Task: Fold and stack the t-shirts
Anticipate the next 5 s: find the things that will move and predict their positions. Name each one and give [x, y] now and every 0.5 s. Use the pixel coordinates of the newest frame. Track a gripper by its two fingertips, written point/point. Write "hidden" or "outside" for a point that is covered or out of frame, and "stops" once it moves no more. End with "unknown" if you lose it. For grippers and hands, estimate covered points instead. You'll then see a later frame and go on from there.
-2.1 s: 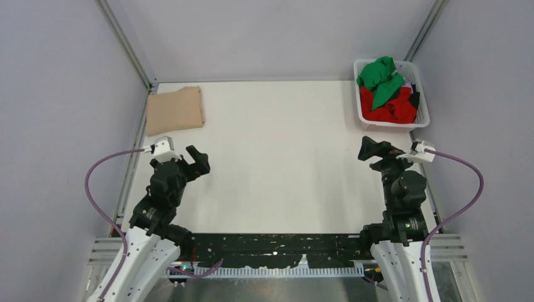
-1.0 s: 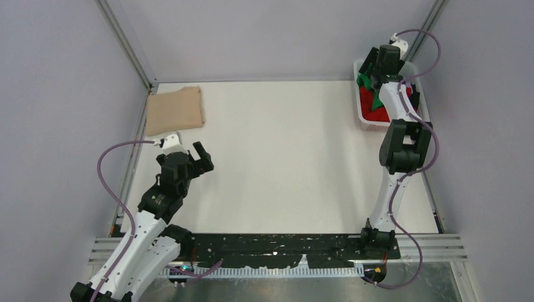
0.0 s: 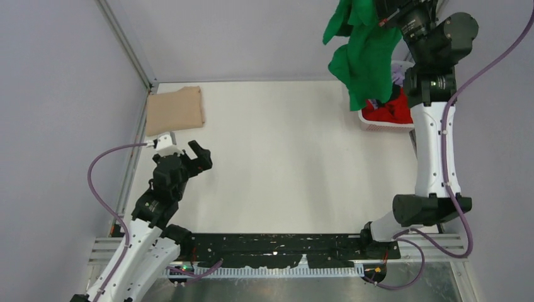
green t-shirt: [363, 48] [260, 127] [285, 169] [292, 170] [292, 170] [292, 170] [294, 172] [293, 172] [296, 171] [289, 174] [286, 175]
robot's left gripper: [184, 159]/[208, 150] [182, 167]/[204, 157] [187, 172]/[209, 161] [215, 174]/[236, 166] [242, 176]/[257, 173] [253, 173]/[254, 173] [245, 170]/[246, 170] [242, 170]/[242, 170] [232, 162]/[233, 162] [223, 156]/[224, 156] [225, 163]/[226, 163]
robot's right gripper: outside [278, 63]/[278, 62] [321, 135]/[329, 138] [336, 139]/[360, 146] [310, 163]/[334, 161] [309, 163]/[332, 161] [297, 173]/[314, 168] [303, 170]/[311, 168] [324, 152]/[327, 152] [316, 169]/[319, 169] [304, 171]/[315, 169]

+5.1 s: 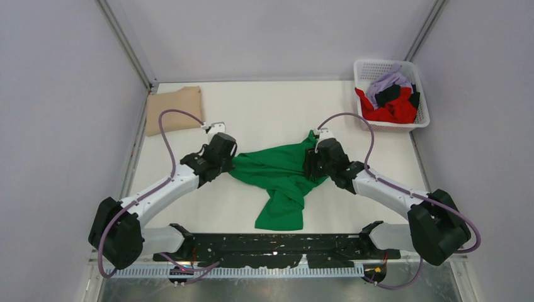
green t-shirt: [285, 175] [283, 172] [277, 158] [268, 140] [268, 177] [269, 175] [270, 177] [269, 177] [271, 172] [277, 155] [280, 153]
robot's left gripper: [225, 162]/[226, 162] [225, 162]/[226, 162] [210, 120]/[210, 119] [133, 101]/[134, 101] [111, 93]/[112, 93] [204, 69]/[205, 69] [220, 100]/[242, 101] [216, 138]/[240, 133] [223, 189]/[244, 179] [243, 129]/[261, 119] [254, 124]/[272, 114]
robot's right gripper: [303, 168]/[314, 166] [310, 170]/[311, 170] [333, 120]/[335, 120] [401, 107]/[402, 105] [410, 103]/[412, 101] [340, 75]/[342, 75] [304, 109]/[325, 112] [296, 111]/[318, 112] [288, 134]/[309, 134] [292, 160]/[313, 162] [274, 196]/[293, 190]

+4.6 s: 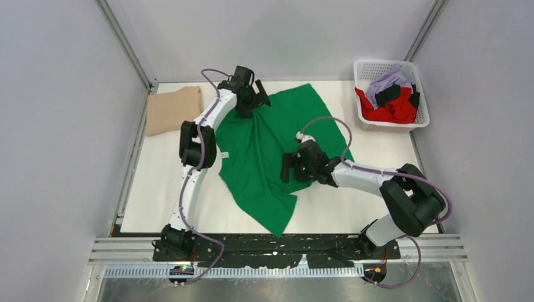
green t-shirt: [279, 148] [281, 155] [282, 161] [281, 160] [277, 151] stops
robot's left gripper: [253, 116]/[270, 106] [249, 126]/[268, 118] [237, 153]/[256, 146] [224, 163]/[244, 155] [217, 144]/[238, 137] [215, 184]/[239, 181] [219, 225]/[233, 225] [230, 222]/[231, 222] [228, 222]/[228, 222] [226, 223]/[227, 223] [224, 234]/[225, 234]
robot's right gripper: [281, 178]/[302, 176] [274, 182]/[294, 177] [305, 155]/[326, 158] [314, 141]/[335, 146] [313, 129]/[334, 134] [329, 137]/[351, 144] [334, 150]/[355, 159] [344, 163]/[364, 175] [343, 190]/[358, 203] [348, 196]/[352, 199] [353, 197]/[354, 198]

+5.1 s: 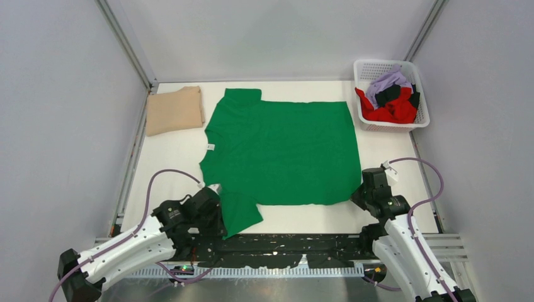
green t-shirt: [278, 155] [282, 150] [282, 141] [282, 136] [281, 134] [281, 134] [281, 134] [280, 158] [281, 177] [275, 180] [273, 182]
robot's left gripper: [225, 233]/[226, 233] [243, 203]/[244, 203] [238, 154]/[238, 153] [232, 133]/[233, 133] [232, 120]/[232, 120] [221, 120]/[241, 112] [231, 151]/[250, 143] [227, 178]/[246, 170] [226, 199]/[245, 192] [215, 196]/[236, 188] [210, 125]/[231, 117]
robot's right gripper: [353, 197]/[354, 198] [348, 188]/[350, 188] [348, 157]/[349, 158] [353, 148]/[354, 149] [348, 144]/[352, 146] [339, 133]/[359, 144] [314, 148]/[335, 155] [318, 177]/[340, 182] [321, 204]/[345, 209] [321, 179]/[345, 184] [324, 158]/[346, 166]

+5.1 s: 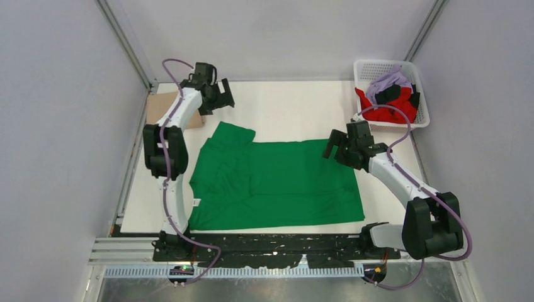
robot's left gripper: [214, 113]/[234, 106] [220, 125]/[238, 118] [226, 128]/[233, 126] [228, 124]/[229, 124] [228, 126]/[229, 126] [228, 127]/[228, 127] [227, 123]/[228, 123] [227, 122]/[228, 122] [229, 140]/[229, 140] [218, 159]/[219, 159] [214, 160]/[215, 160]
robot's right gripper: [324, 155]/[345, 163] [324, 153]/[345, 162] [326, 152]/[346, 160] [331, 149]/[352, 158] [328, 132]/[347, 139] [336, 138]/[344, 141] [340, 138]/[341, 138] [337, 128]/[339, 128] [336, 139]/[338, 140] [347, 151]/[348, 151] [350, 152]/[351, 152]

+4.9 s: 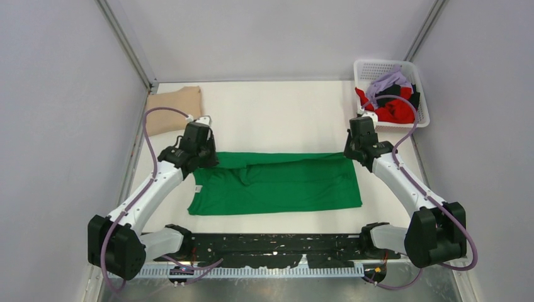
green t-shirt: [275, 184] [276, 184] [275, 184] [275, 184] [275, 184] [275, 184] [277, 182] [291, 169] [285, 156] stops
robot's left gripper: [215, 160]/[216, 160] [213, 159]/[214, 159] [210, 200]/[223, 198] [220, 172]/[242, 168] [235, 186]/[256, 184] [241, 214]/[263, 223] [225, 193]/[246, 185] [248, 145]/[264, 131] [281, 110]/[289, 92] [274, 104]/[283, 86] [257, 110]/[277, 102]
robot's right gripper: [349, 152]/[351, 152] [350, 147]/[351, 148] [344, 168]/[362, 173] [335, 157]/[358, 163] [333, 160]/[356, 165] [331, 161]/[353, 165] [316, 163]/[337, 166] [307, 175]/[327, 177] [268, 207]/[284, 199] [270, 212]/[284, 198] [294, 187]/[316, 180]

